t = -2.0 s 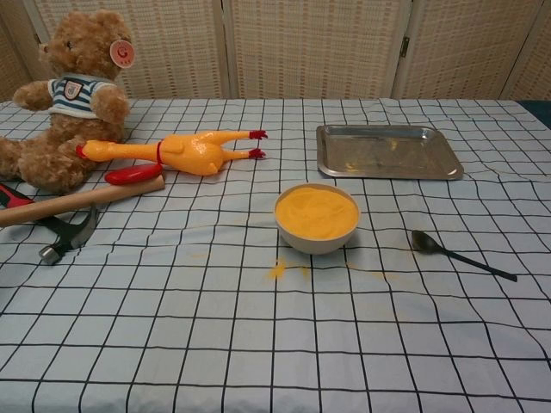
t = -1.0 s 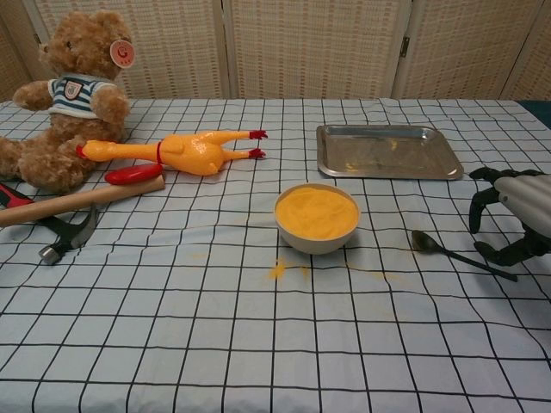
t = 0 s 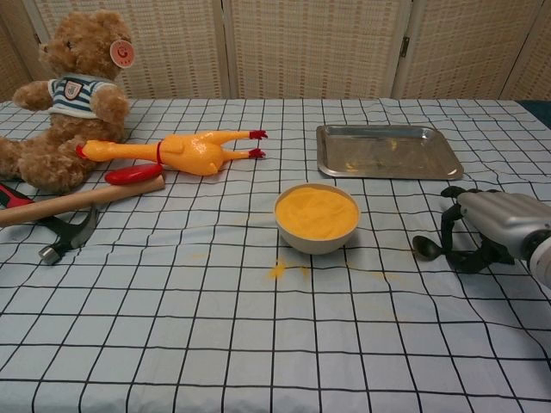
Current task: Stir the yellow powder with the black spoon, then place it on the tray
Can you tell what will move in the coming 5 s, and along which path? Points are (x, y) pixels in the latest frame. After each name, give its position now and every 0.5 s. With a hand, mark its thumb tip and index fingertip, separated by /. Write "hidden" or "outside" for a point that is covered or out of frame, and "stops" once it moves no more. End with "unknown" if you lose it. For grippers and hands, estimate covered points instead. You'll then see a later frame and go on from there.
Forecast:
black spoon: (456, 254) (457, 236) (405, 194) (355, 186) (342, 201) stops
right robot hand: (449, 256)/(447, 250) (450, 238)/(450, 233) (398, 197)/(399, 192) (348, 190)/(349, 186) (340, 189)/(331, 176) (377, 172)/(357, 147) (410, 180)/(400, 171) (393, 188)/(383, 177) (393, 192)/(384, 182) (392, 192)/(383, 183) (392, 191)/(380, 178)

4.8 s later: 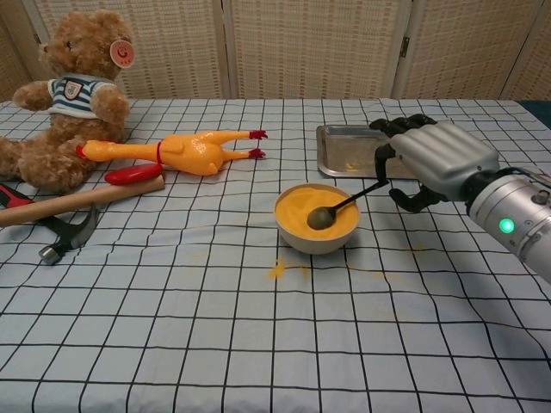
black spoon: (341, 205) (341, 205) (341, 205) (341, 204) (341, 204) (340, 203) (337, 197) (336, 191) (337, 188) (320, 191) (341, 201)
right robot hand: (391, 191)/(381, 182) (393, 191)/(379, 173) (390, 191)/(379, 176) (386, 191)/(381, 182) (383, 190)/(380, 184) (380, 189)/(379, 184) (379, 187)/(379, 182) (381, 183)/(381, 178) (384, 181)/(384, 176) (365, 181)/(363, 176) (388, 194)/(387, 188)

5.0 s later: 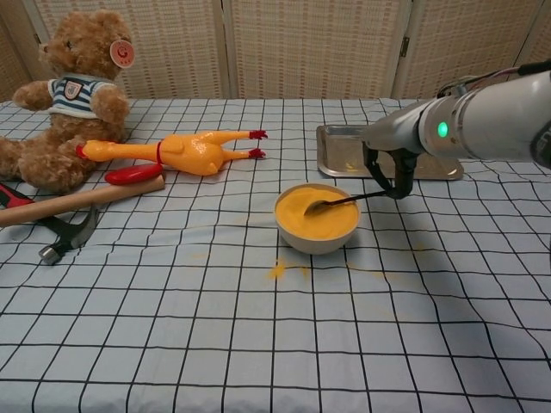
black spoon: (341, 201) (336, 179) (341, 192) (347, 201) (352, 200) (349, 210) (341, 200) (351, 212) (337, 213) (329, 188) (331, 198)
right robot hand: (388, 194)/(387, 188) (383, 172)/(382, 167) (389, 184)/(387, 179) (395, 192)/(394, 187) (402, 190)/(401, 185) (396, 198)/(395, 194) (388, 191)/(386, 186) (399, 200)/(399, 196) (383, 200)/(381, 195) (375, 180)/(374, 175) (378, 188)/(377, 183)

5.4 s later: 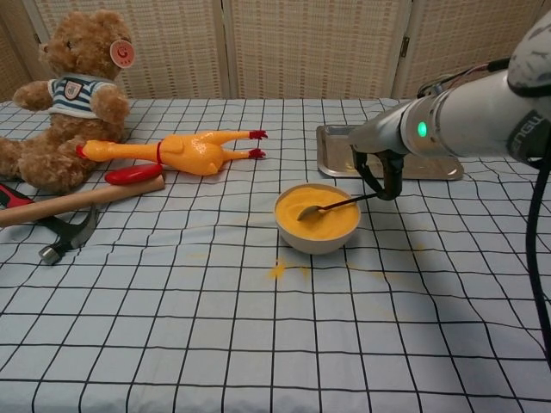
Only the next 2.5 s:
black spoon: (332, 206) (345, 179) (367, 136) (394, 136) (388, 158) (387, 162)
right robot hand: (381, 195)/(379, 190) (394, 169)/(392, 164) (412, 136)/(410, 130) (433, 139)/(431, 133) (430, 139)/(418, 103) (514, 131)/(484, 62)

